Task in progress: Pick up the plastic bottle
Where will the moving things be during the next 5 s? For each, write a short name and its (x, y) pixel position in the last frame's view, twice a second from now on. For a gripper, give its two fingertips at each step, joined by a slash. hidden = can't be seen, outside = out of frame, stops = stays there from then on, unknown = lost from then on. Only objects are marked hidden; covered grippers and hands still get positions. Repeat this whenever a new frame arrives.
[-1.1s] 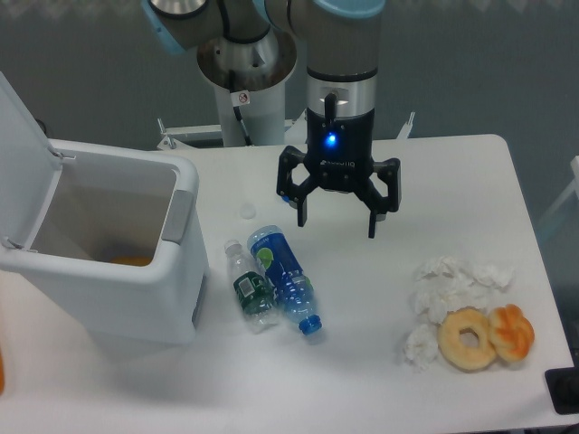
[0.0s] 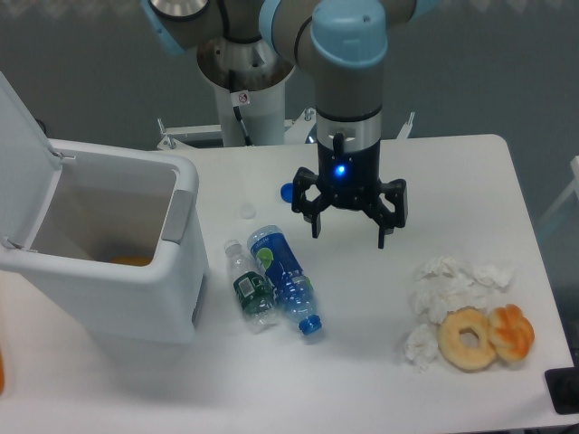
blue plastic bottle: (284, 278) (284, 278) (284, 278) (284, 278) (284, 278) (284, 278) (284, 278) (286, 275) (289, 272) (290, 271) (293, 269)
gripper: (379, 244)/(319, 235) (367, 243)/(311, 235) (356, 256)/(303, 259) (359, 264)/(310, 273) (338, 279)/(289, 286) (330, 288)/(281, 295) (332, 291)/(285, 298) (333, 293)/(286, 301) (332, 292)/(285, 300) (329, 288)/(283, 295) (328, 289)/(284, 296)

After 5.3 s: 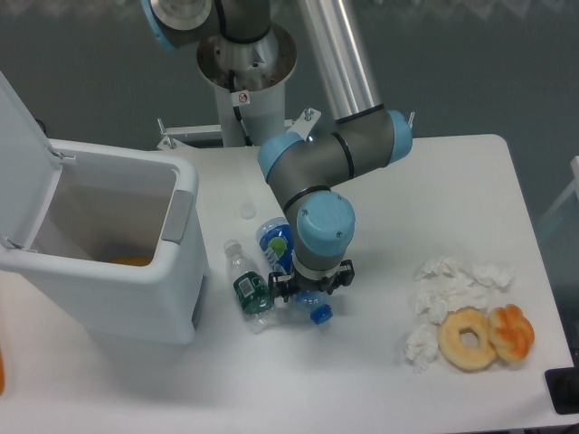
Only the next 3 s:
blue plastic bottle: (294, 268) (298, 267) (299, 268) (311, 271) (335, 274) (351, 265) (333, 267)
gripper: (328, 290)/(287, 297) (326, 291)/(289, 297) (327, 292)/(291, 298) (340, 295)/(302, 301) (362, 304)/(320, 300) (365, 297)/(321, 284) (333, 306)/(294, 285)

